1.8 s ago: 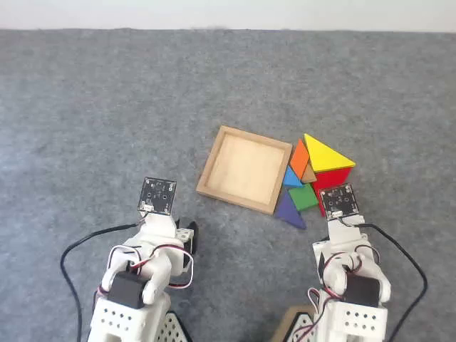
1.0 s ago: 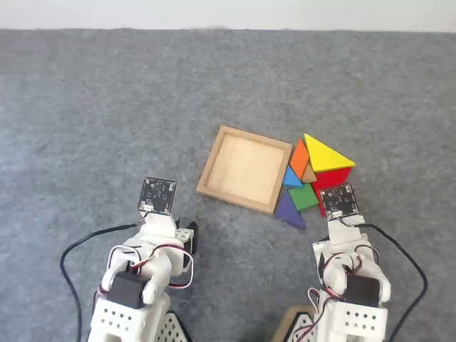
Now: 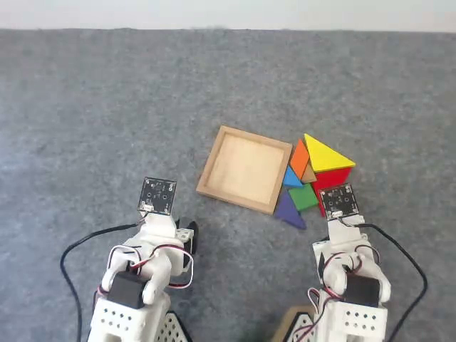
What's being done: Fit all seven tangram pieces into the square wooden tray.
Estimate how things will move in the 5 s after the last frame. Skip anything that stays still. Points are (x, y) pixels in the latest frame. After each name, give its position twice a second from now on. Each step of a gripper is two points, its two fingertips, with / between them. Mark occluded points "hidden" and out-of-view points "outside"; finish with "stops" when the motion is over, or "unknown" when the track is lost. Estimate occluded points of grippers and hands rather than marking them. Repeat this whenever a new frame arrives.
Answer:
right gripper: (328, 238)/(335, 237) (328, 238)/(335, 237) (328, 238)/(335, 237) (328, 238)/(335, 237) (332, 235)/(339, 234) (339, 229)/(346, 227) (344, 209)/(356, 207) (324, 191)/(347, 191) (308, 176)/(341, 178) (312, 174)/(342, 185) (318, 172)/(340, 190)

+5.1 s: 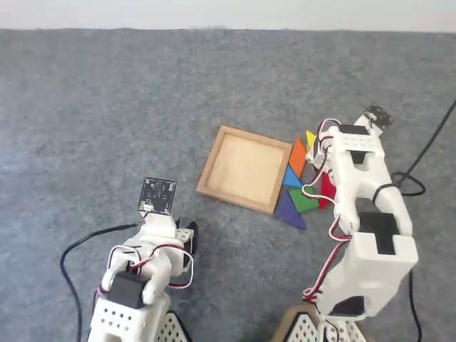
large red triangle: (333, 182) (331, 184) (330, 186) (327, 178) (297, 163) hidden (255, 148) (253, 150) stops
small brown triangle: hidden hidden hidden hidden hidden (314, 158) (314, 158) (314, 158) hidden (314, 158) (316, 169)
right gripper: (319, 172)/(340, 191) (319, 172)/(339, 190) (319, 173)/(338, 189) (317, 168)/(337, 178) (285, 163)/(307, 158) (254, 164)/(267, 145) (251, 163)/(256, 141) (252, 162)/(257, 137) (253, 140)/(266, 117) (313, 147)/(333, 130) (316, 155)/(338, 138)

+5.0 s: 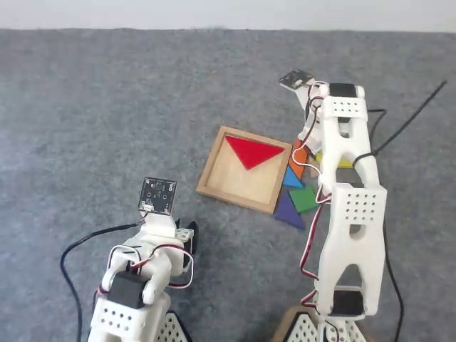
right gripper: (316, 155)/(338, 138) (322, 160)/(340, 140) (329, 164)/(342, 142) (325, 164)/(337, 141) (321, 162)/(337, 142) (318, 160)/(338, 143) (315, 158)/(335, 142) (317, 156)/(337, 143) (315, 152)/(335, 137) (311, 151)/(332, 136) (309, 153)/(331, 139)

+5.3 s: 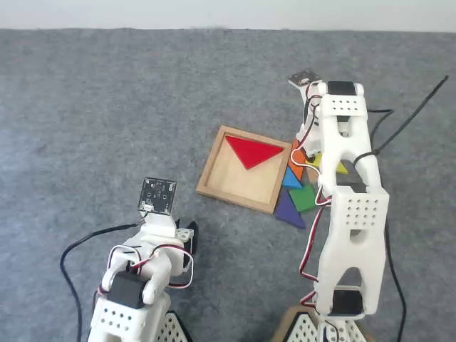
right gripper: (311, 158)/(333, 144) (306, 159)/(328, 144) (309, 157)/(332, 143) (312, 156)/(336, 142) (311, 159)/(336, 146) (304, 170)/(330, 157) (306, 167)/(332, 154) (305, 160)/(334, 152) (305, 154)/(335, 151) (309, 156)/(338, 150) (305, 152)/(333, 141)

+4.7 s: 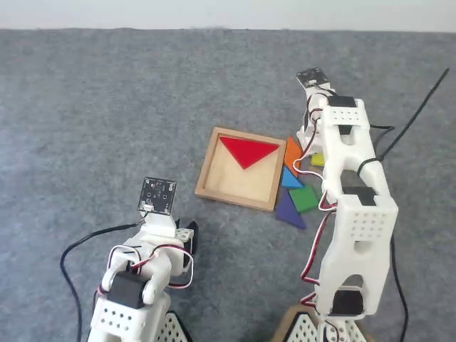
large yellow triangle: (329, 160) (330, 163) (330, 163) (332, 164) (332, 163) (329, 162) (329, 163) (330, 164) (330, 164) (324, 158) (314, 150)
small brown triangle: (318, 175) (315, 178) (317, 179) (324, 182) (329, 184) stops
right gripper: (311, 157)/(338, 148) (302, 149)/(329, 137) (305, 168)/(327, 147) (313, 172)/(332, 150) (318, 171)/(336, 151) (312, 162)/(334, 146) (308, 163)/(334, 149) (308, 167)/(334, 153) (309, 166)/(335, 154) (305, 159)/(329, 148) (276, 157)/(291, 142)

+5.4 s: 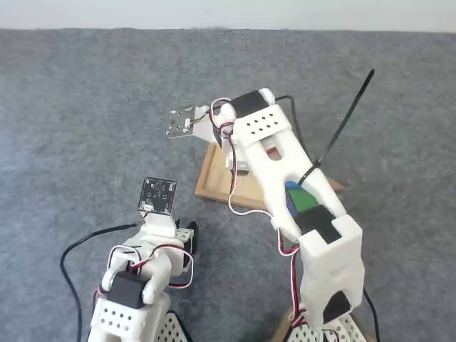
large yellow triangle: hidden hidden hidden (229, 161) (227, 161) (225, 161) (224, 162) (222, 164) (221, 165) (219, 169) (219, 172)
right gripper: (238, 169)/(239, 146) (238, 169)/(234, 148) (238, 168)/(228, 150) (239, 168)/(223, 152) (257, 143)/(257, 128) (275, 118)/(292, 105) (271, 118)/(293, 107) (250, 135)/(271, 125) (230, 151)/(249, 144) (221, 158)/(239, 151) (221, 158)/(239, 150)

